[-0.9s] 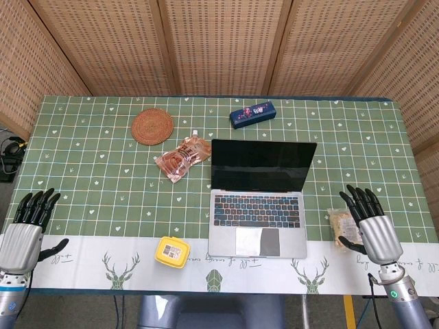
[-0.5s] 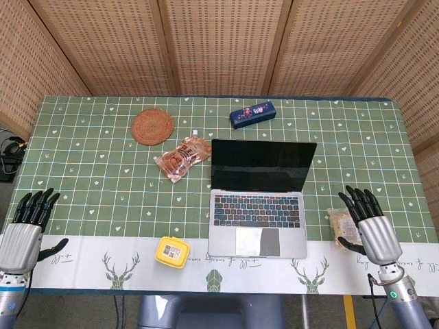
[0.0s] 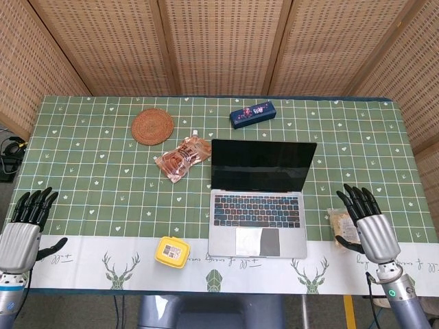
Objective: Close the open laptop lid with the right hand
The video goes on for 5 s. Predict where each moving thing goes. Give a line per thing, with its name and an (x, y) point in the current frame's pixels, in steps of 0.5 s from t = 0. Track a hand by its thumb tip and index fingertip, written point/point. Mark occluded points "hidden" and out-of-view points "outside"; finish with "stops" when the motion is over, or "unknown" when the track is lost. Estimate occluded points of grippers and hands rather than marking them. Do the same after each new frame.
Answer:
silver laptop: (260, 198) (260, 198) (260, 198) (260, 198) (260, 199) (259, 205) (259, 211) (258, 218) (258, 223) stops
right robot hand: (336, 236)/(337, 191) (313, 192)/(307, 158) (297, 169)/(285, 127) (286, 163)/(274, 128) (283, 163)/(275, 138) (280, 169)/(272, 144) (277, 177)/(269, 151) (275, 185)/(267, 160) (274, 190)/(265, 167) (274, 196)/(266, 175) (272, 203)/(265, 186)

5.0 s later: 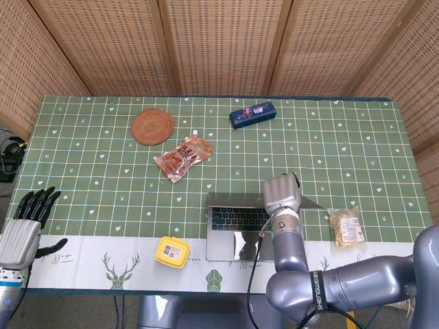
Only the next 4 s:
right robot hand: (272, 203)/(265, 186) (264, 215)/(257, 204) (263, 222)/(256, 213) (262, 226)/(255, 219) (262, 230)/(256, 222) (264, 232)/(259, 223) (266, 233)/(261, 223) (264, 228)/(257, 211) (262, 217)/(244, 174)

